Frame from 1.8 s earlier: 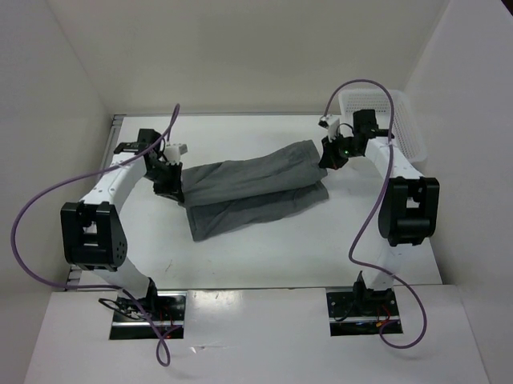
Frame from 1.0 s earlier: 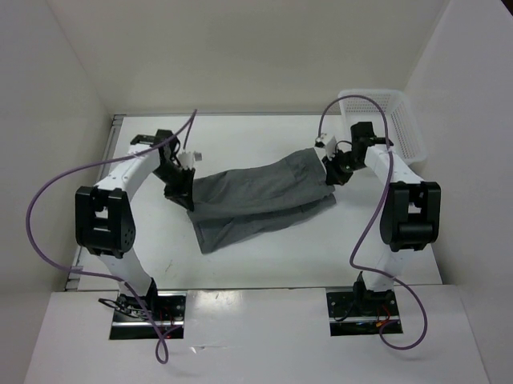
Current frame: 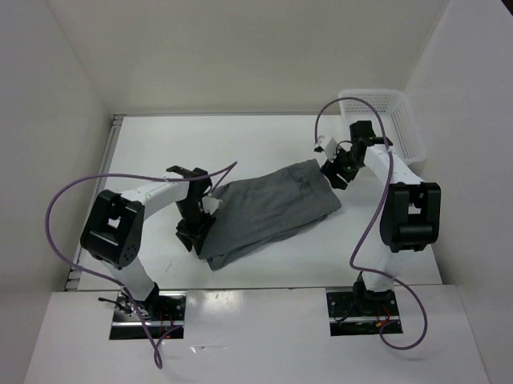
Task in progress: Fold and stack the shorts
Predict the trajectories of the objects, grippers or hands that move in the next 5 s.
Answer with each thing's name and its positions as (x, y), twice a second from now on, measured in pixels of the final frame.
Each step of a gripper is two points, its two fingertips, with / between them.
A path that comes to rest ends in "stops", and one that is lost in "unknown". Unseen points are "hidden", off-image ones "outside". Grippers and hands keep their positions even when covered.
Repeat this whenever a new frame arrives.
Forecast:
grey shorts: (267, 210) (262, 213) (261, 210) (248, 182) (246, 178) (246, 178) (246, 178) (246, 178) (246, 178) (251, 177) (252, 190)
robot's left gripper: (191, 250)/(199, 253) (182, 211)/(196, 212) (198, 210)/(198, 210) (183, 155)/(192, 156) (172, 171)/(187, 172) (176, 190)/(190, 190) (180, 197)/(190, 196) (179, 201)/(190, 200) (185, 201)/(185, 201) (177, 171)/(177, 171) (186, 228)/(186, 228)
robot's right gripper: (333, 187)/(341, 173) (298, 177)/(300, 171) (296, 211)/(296, 211) (284, 189)/(284, 189) (276, 172)/(278, 168) (307, 168)/(316, 161) (303, 183)/(312, 178) (306, 183)/(316, 177) (309, 187)/(309, 187) (317, 159)/(317, 159) (322, 193)/(322, 193)

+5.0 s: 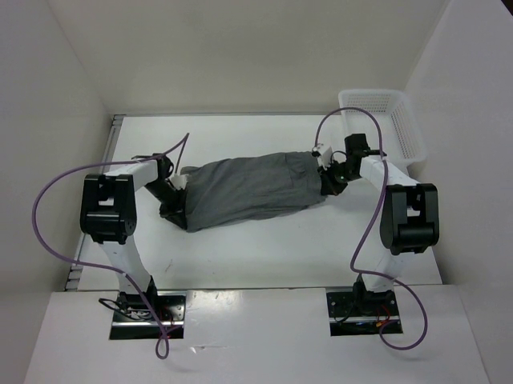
grey shorts: (252, 190) (252, 189) (249, 189) (243, 187) stops
robot's left gripper: (186, 228)/(186, 228) (181, 225)/(187, 225) (187, 227)/(198, 226) (168, 213)/(181, 214) (175, 194)/(189, 197) (172, 210)/(190, 219) (180, 221)/(187, 224) (179, 219)/(179, 219) (170, 221)/(184, 228) (199, 171)/(216, 178) (225, 191)/(239, 198)
robot's right gripper: (322, 193)/(322, 193) (319, 197)/(330, 187) (313, 204)/(322, 195) (312, 200)/(312, 200) (315, 203)/(328, 187) (300, 202)/(304, 177) (301, 219)/(301, 204) (303, 207)/(303, 206) (295, 207)/(298, 186) (306, 185)/(322, 185) (302, 201)/(318, 207)

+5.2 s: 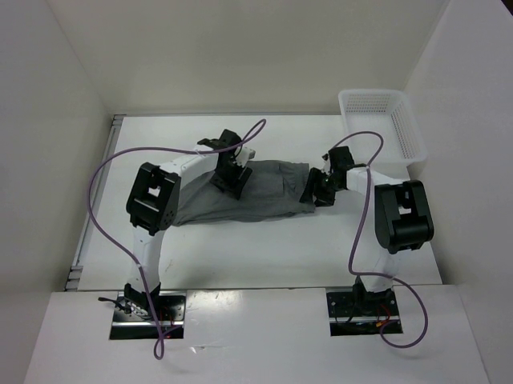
grey shorts: (241, 190) (245, 186) (266, 173) (275, 166) (263, 171) (254, 176) (251, 176) (250, 175) (250, 174) stops
robot's left gripper: (225, 190)/(239, 198) (223, 189)/(238, 197) (224, 179)/(243, 189) (213, 173)/(233, 181) (227, 168)/(240, 172) (236, 172)/(237, 173) (201, 162)/(219, 165) (196, 140)/(214, 143) (209, 160)/(226, 164) (216, 161)/(222, 163) (217, 163)/(217, 163)
robot's right gripper: (300, 201)/(312, 205) (301, 200)/(301, 200) (330, 163)/(330, 163) (333, 134)/(333, 134) (274, 155)/(274, 155) (248, 166)/(248, 166) (215, 174)/(221, 162) (244, 162)/(249, 153) (241, 178)/(246, 165) (236, 188)/(239, 175) (238, 177)/(238, 177)

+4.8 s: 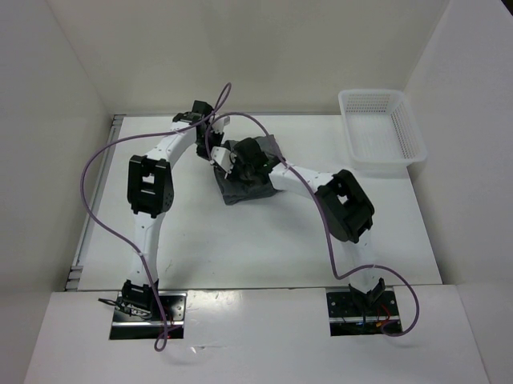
grey shorts: (248, 170) (245, 175) (244, 176) (244, 176) (244, 176) (244, 175) (246, 173) (246, 171) (241, 167) (242, 171) (238, 173)
robot's left gripper: (218, 163)/(218, 163) (216, 163)/(216, 163) (215, 161)/(218, 162) (199, 150)/(218, 153) (207, 180)/(222, 182) (212, 195)/(228, 196) (224, 199)/(227, 199) (221, 191)/(221, 191) (213, 177)/(213, 177) (214, 202)/(214, 202) (206, 202)/(206, 202)
robot's right gripper: (237, 176)/(237, 176) (229, 184)/(229, 184) (225, 202)/(224, 194) (218, 181)/(221, 167) (264, 195)/(271, 184) (270, 203)/(278, 191) (270, 208)/(281, 196) (267, 197)/(276, 191) (272, 183)/(272, 183) (273, 193)/(273, 193) (279, 164)/(289, 154)

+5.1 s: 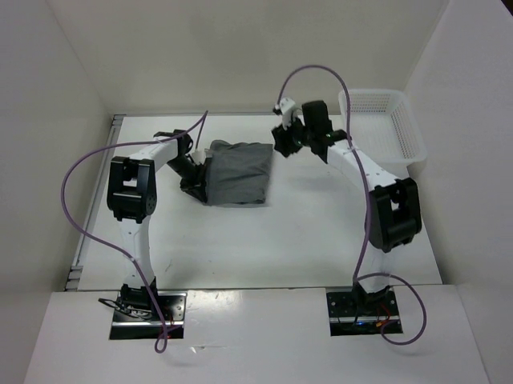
grey shorts: (237, 173) (237, 173) (236, 172) (235, 168) (235, 167) (235, 167) (232, 164) stops
robot's left gripper: (206, 202)/(206, 202) (203, 200)/(205, 200) (204, 200)/(204, 200) (204, 197)/(204, 197) (191, 149)/(208, 150) (214, 159)/(223, 159) (221, 149)/(225, 149) (212, 141)/(224, 143) (197, 131)/(218, 136) (188, 166)/(208, 167) (185, 166)/(205, 168)
robot's right gripper: (273, 149)/(283, 140) (239, 163)/(248, 152) (247, 151)/(247, 151) (250, 140)/(250, 140) (245, 139)/(255, 131) (251, 159)/(254, 155) (259, 189)/(260, 186) (262, 192)/(264, 188) (262, 173)/(268, 161) (282, 160)/(291, 147) (289, 161)/(298, 148)

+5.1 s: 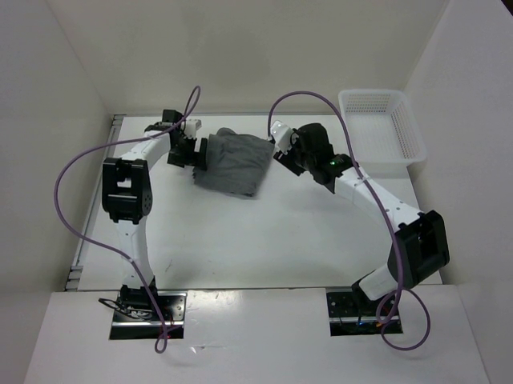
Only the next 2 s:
grey shorts: (232, 163) (232, 163) (238, 164) (245, 165) (245, 165)
robot's left gripper: (186, 166)/(206, 168) (174, 159)/(195, 160) (184, 171)/(205, 175) (173, 179)/(195, 181) (122, 170)/(148, 167)
robot's right gripper: (289, 161)/(298, 148) (288, 166)/(296, 154) (291, 169)/(299, 156) (303, 164)/(318, 148) (336, 164)/(363, 153)

